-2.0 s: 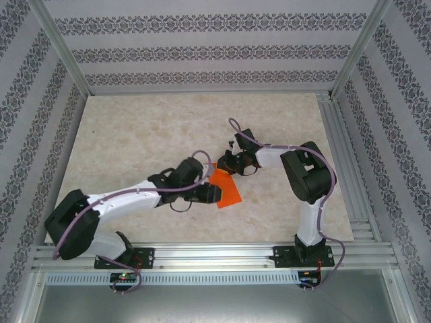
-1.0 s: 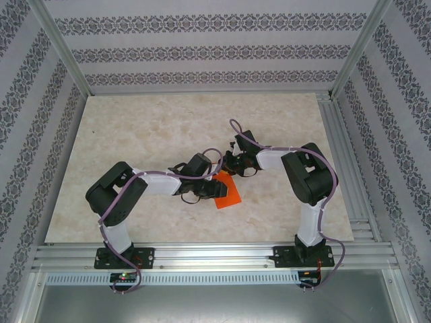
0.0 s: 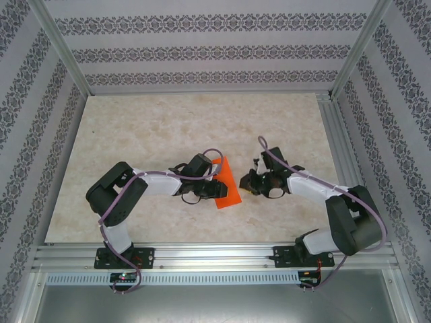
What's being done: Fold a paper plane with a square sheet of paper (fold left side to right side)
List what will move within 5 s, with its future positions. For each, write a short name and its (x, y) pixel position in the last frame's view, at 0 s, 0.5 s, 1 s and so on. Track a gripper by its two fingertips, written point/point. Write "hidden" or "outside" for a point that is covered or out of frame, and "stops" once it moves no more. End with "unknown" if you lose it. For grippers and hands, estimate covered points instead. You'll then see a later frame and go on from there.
robot's left gripper: (221, 196)/(227, 195) (220, 196)/(226, 195) (220, 195)/(227, 194) (223, 188)/(227, 188) (217, 189)/(222, 189) (214, 189)/(220, 189) (212, 184)/(218, 183) (211, 174)/(217, 174) (210, 173)/(216, 173) (210, 173)/(217, 173) (217, 185)/(223, 185)
robot's right gripper: (239, 187)/(241, 188) (232, 200)/(234, 202) stops

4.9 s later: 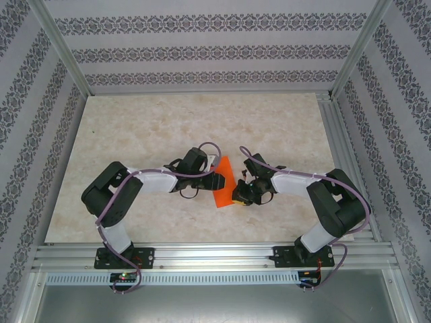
robot's left gripper: (218, 184)/(224, 184) (216, 184)/(223, 185) (216, 184)/(223, 185) (216, 184)/(223, 185) (215, 182)/(222, 183) (213, 177)/(220, 177) (210, 169)/(218, 170) (211, 167)/(218, 167) (202, 158)/(209, 158) (215, 172)/(221, 172) (213, 170)/(220, 170)
robot's right gripper: (233, 201)/(235, 202) (233, 201)/(235, 202) (230, 191)/(232, 192) (231, 195)/(233, 196) stops

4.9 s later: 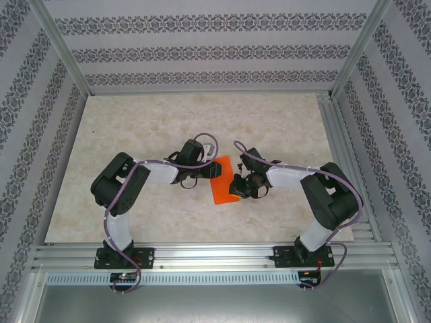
robot's left gripper: (213, 170)/(220, 170) (211, 165)/(218, 165) (206, 158)/(213, 158) (197, 147)/(206, 146) (203, 176)/(213, 177) (206, 179)/(216, 179) (206, 179)/(216, 179) (206, 179)/(216, 179) (206, 178)/(216, 179) (208, 184)/(218, 185) (220, 194)/(231, 199)
robot's right gripper: (231, 195)/(233, 195) (231, 195)/(233, 195) (231, 195)/(233, 196) (231, 193)/(237, 194) (239, 193)/(246, 195) (239, 198)/(245, 201) (239, 197)/(244, 200) (237, 195)/(242, 198) (234, 194)/(239, 197) (231, 185)/(236, 188) (230, 177)/(234, 180)

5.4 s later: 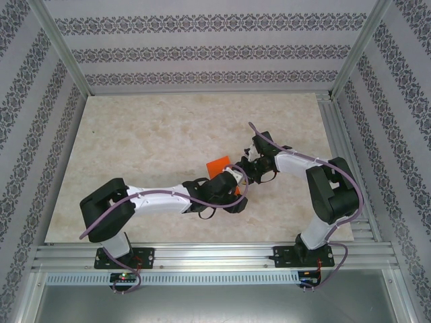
robot's left gripper: (230, 195)/(243, 202) (228, 195)/(241, 202) (232, 196)/(235, 198) (230, 198)/(231, 198) (227, 194)/(228, 194) (224, 189)/(224, 190) (219, 190)/(220, 190) (215, 189)/(215, 189) (211, 187)/(211, 187) stops
robot's right gripper: (230, 177)/(234, 180) (229, 178)/(233, 181) (230, 178)/(234, 181) (230, 178)/(234, 182) (242, 183)/(245, 186) (234, 197)/(235, 198) stops

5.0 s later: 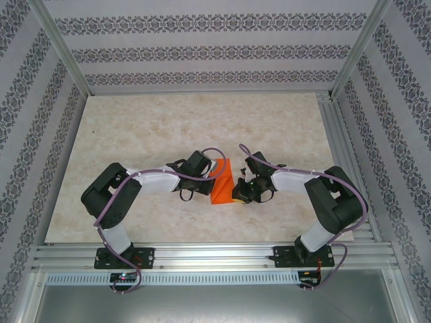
robot's right gripper: (232, 200)/(233, 200) (232, 200)/(233, 200) (231, 199)/(233, 200) (223, 185)/(225, 186) (217, 186)/(219, 187) (219, 189)/(220, 190) (219, 189)/(220, 190) (218, 188)/(221, 190) (225, 197)/(226, 198) stops

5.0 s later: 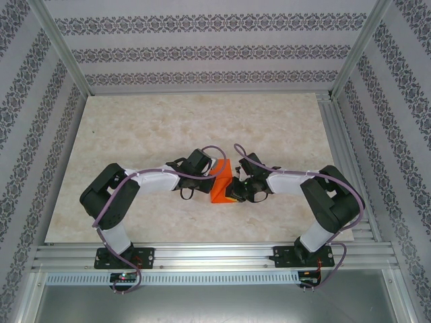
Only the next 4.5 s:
robot's right gripper: (226, 197)/(227, 198) (225, 197)/(227, 198) (225, 197)/(227, 198) (225, 196)/(227, 197) (218, 185)/(220, 186) (216, 184)/(218, 185) (218, 185)/(219, 187) (219, 187)/(221, 189) stops

